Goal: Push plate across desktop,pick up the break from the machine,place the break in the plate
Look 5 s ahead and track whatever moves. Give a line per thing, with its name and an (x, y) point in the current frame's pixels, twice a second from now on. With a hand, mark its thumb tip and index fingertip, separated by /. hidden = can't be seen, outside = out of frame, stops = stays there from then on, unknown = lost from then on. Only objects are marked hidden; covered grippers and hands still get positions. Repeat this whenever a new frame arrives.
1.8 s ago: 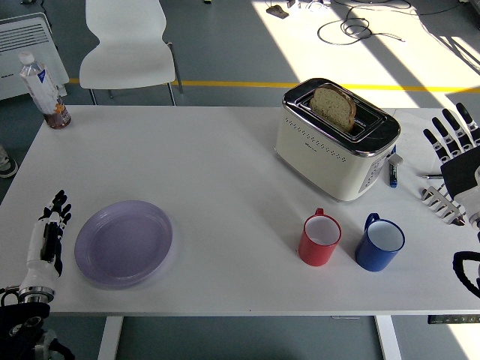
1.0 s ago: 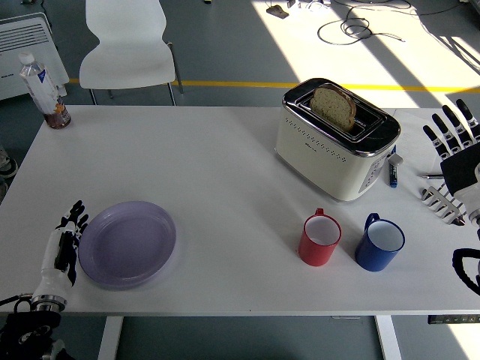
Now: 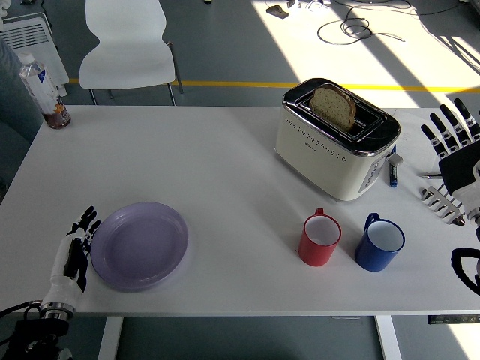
purple plate: (139, 246) (155, 247) (171, 250) (187, 254) (205, 259) (212, 261) (218, 264) stops
left robot hand: (77, 226)/(91, 208) (89, 228)/(106, 210) (103, 229)/(121, 213) (121, 223)/(138, 211) (139, 216)/(157, 208) (148, 212)/(167, 205) (158, 209)/(178, 204) (146, 195)/(165, 188) (92, 172)/(112, 163) (34, 160)/(57, 148) (17, 157)/(41, 145)
right robot hand: (478, 111)/(457, 100) (478, 112)/(455, 102) (478, 113)/(454, 103) (477, 115)/(452, 105) (476, 116)/(451, 106) (476, 116)/(450, 106) (475, 116)/(450, 106) (474, 115)/(448, 106) (464, 90)/(444, 84) (404, 67)/(407, 45) (345, 75)/(357, 39)

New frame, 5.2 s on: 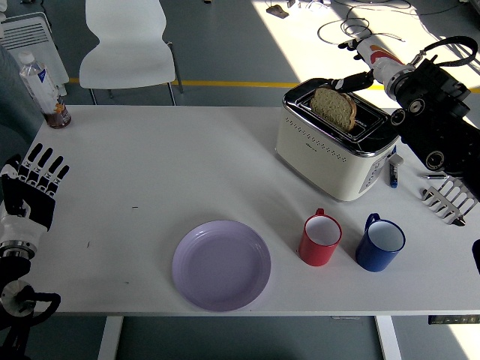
slice of bread: (331, 119) (331, 119) (331, 119) (331, 119) (331, 119) (331, 119) (330, 118) (324, 100) (300, 63) (267, 85) (231, 192)
left robot hand: (18, 157)/(41, 145) (22, 149)/(45, 137) (26, 146)/(49, 134) (28, 149)/(51, 137) (30, 152)/(53, 141) (29, 154)/(52, 143) (30, 155)/(53, 144) (30, 157)/(53, 146) (29, 165)/(51, 154) (28, 170)/(51, 159) (27, 171)/(49, 160)
right robot hand: (330, 83)/(339, 46) (327, 95)/(336, 66) (329, 102)/(337, 80) (326, 108)/(337, 86) (328, 106)/(339, 88) (329, 101)/(335, 85) (331, 97)/(332, 83) (320, 77)/(317, 65) (290, 39)/(286, 26) (255, 61)/(248, 50) (218, 166)/(209, 156)

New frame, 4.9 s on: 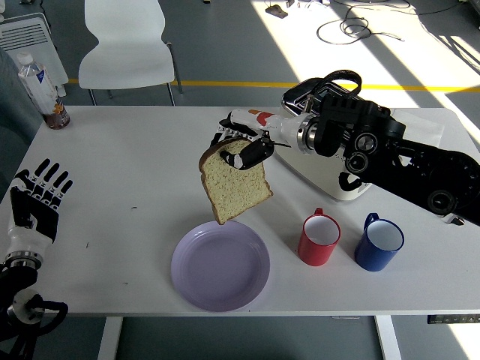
slice of bread: (235, 179) (217, 241) (220, 247) (218, 248) (209, 247) (207, 240) stops
left robot hand: (26, 171)/(49, 160) (28, 169)/(49, 159) (26, 169)/(48, 159) (25, 169)/(47, 158) (25, 172)/(47, 160) (29, 174)/(51, 164) (31, 180)/(52, 169) (25, 186)/(47, 175) (18, 184)/(41, 172) stops
right robot hand: (222, 154)/(212, 144) (204, 214)/(194, 205) (208, 220)/(198, 212) (213, 227)/(203, 218) (217, 227)/(199, 212) (217, 187)/(201, 166) (226, 153)/(205, 116) (375, 70)/(358, 48) outside outside outside

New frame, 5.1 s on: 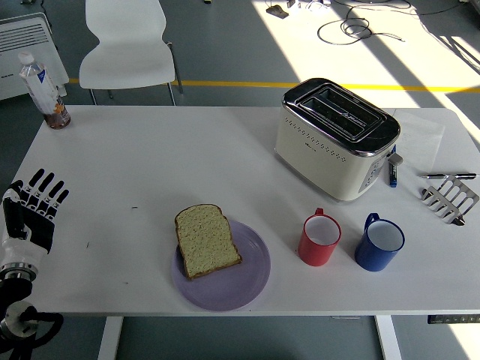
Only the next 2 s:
left robot hand: (20, 182)/(43, 170) (18, 179)/(41, 167) (15, 178)/(38, 166) (12, 158)/(37, 146) (8, 151)/(34, 139)

